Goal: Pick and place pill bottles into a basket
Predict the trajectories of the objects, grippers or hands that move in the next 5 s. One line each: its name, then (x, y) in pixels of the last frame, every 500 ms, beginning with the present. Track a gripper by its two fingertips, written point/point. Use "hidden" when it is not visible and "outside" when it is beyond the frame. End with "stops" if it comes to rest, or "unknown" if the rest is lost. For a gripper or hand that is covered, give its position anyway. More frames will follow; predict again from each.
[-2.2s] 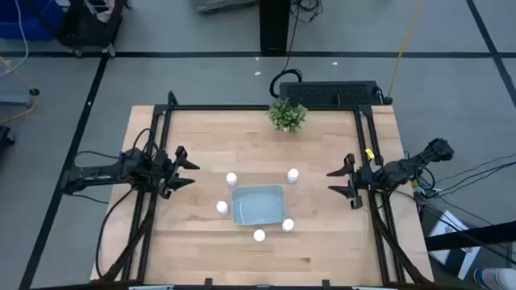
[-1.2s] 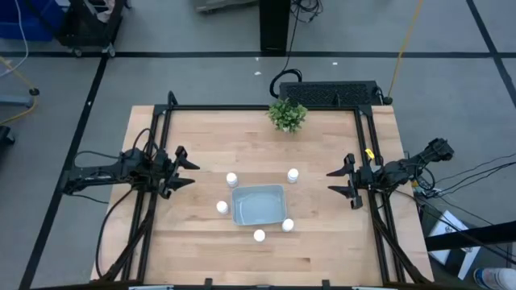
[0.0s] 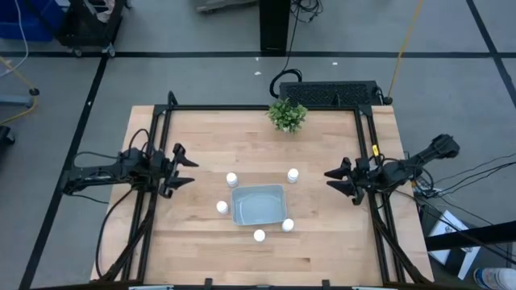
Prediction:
white pill bottle: (293, 176) (293, 176) (293, 176) (293, 176) hidden hidden hidden hidden hidden hidden (282, 173)
robot's left gripper: (198, 165)/(194, 179) (192, 157)/(187, 169) (186, 149)/(180, 160) (186, 148)/(180, 158) (187, 148)/(181, 159) stops
robot's right gripper: (325, 183)/(323, 175) (313, 183)/(313, 174) (284, 178)/(289, 167) (292, 158)/(303, 147) (293, 166)/(304, 155) (288, 172)/(299, 162) (288, 177)/(298, 166) (290, 176)/(298, 168) (292, 176)/(297, 170) (291, 173)/(296, 168) (282, 170)/(287, 164)

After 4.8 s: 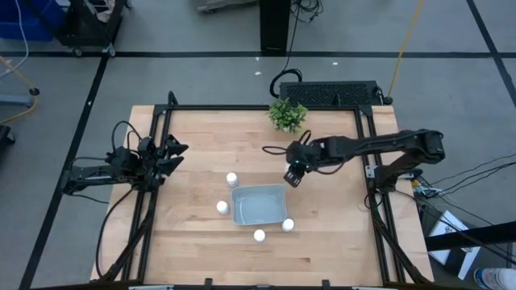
white pill bottle: (289, 169) (271, 179) (260, 195) hidden hidden hidden hidden hidden (272, 196) stops
robot's right gripper: (289, 170)/(294, 164) (272, 181)/(276, 173) (261, 198)/(264, 190) (267, 193)/(270, 185) (273, 194)/(276, 187) (271, 198)/(275, 190) (271, 198)/(276, 188) (272, 199)/(276, 188) (278, 219)/(283, 207) (284, 224)/(291, 210) (286, 224)/(294, 210)

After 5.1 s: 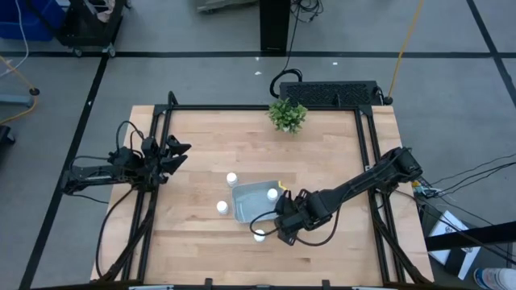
white pill bottle: hidden hidden hidden hidden hidden (281, 222) (272, 210) (268, 207) hidden hidden hidden
robot's right gripper: (286, 225)/(293, 211) (287, 230)/(294, 216) (284, 230)/(291, 218) (286, 228)/(290, 221) (287, 228)/(290, 221) (282, 226)/(285, 218) (273, 209)/(276, 202) (271, 206)/(274, 198) (270, 205)/(274, 198) (272, 207)/(276, 200) (271, 210)/(275, 203)

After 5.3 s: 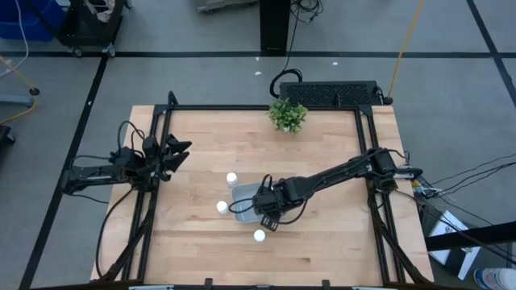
white pill bottle: (259, 236) (259, 236) (259, 236) (259, 236) (259, 236) hidden hidden hidden hidden (256, 220) (257, 212)
robot's right gripper: (270, 213)/(274, 204) (269, 212)/(274, 199) (245, 210)/(247, 195) (255, 233)/(257, 218) (258, 238)/(260, 224) (257, 239)/(259, 225) (257, 241)/(259, 227) (259, 240)/(261, 230) (256, 243)/(257, 233) (255, 236)/(256, 226) (255, 205)/(257, 195)

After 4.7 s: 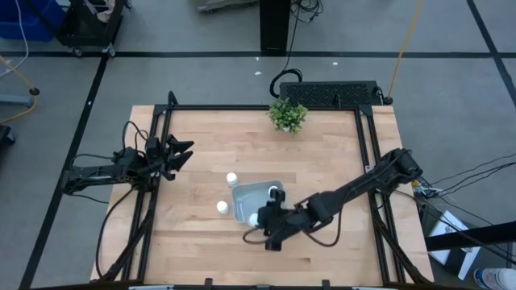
white pill bottle: (256, 220) (258, 207) (260, 197) stops
robot's left gripper: (193, 142)/(192, 152) (194, 143)/(193, 152) (193, 143)/(193, 152) (193, 142)/(193, 151) (193, 142)/(193, 151) (195, 148)/(193, 157) (201, 157)/(199, 166) (219, 162)/(223, 173) (219, 189)/(222, 202) (218, 199)/(221, 212) (220, 198)/(223, 210)
robot's right gripper: (256, 223)/(257, 213) (256, 198)/(258, 190) (260, 196)/(262, 188) (259, 199)/(261, 191) (258, 202)/(261, 191) (258, 207)/(260, 194) (280, 211)/(282, 196) (310, 208)/(306, 193) (316, 215)/(311, 200) stops

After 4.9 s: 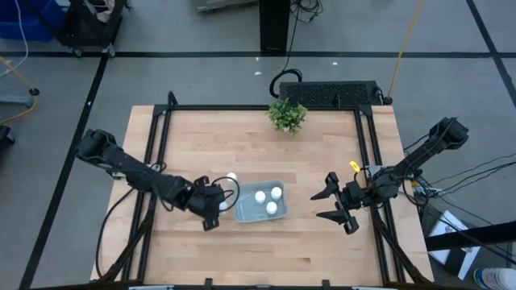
white pill bottle: (223, 208) (223, 208) (227, 197) (228, 196) (229, 194) (230, 192) (231, 191) (230, 191) (231, 190) hidden hidden
robot's left gripper: (219, 199)/(222, 211) (221, 197)/(224, 209) (220, 199)/(223, 211) (222, 192)/(225, 204) (223, 190)/(231, 198) (220, 196)/(228, 204) (216, 197)/(223, 207) (218, 196)/(223, 203) (218, 191)/(225, 201) (217, 194)/(225, 205) (221, 193)/(225, 206)

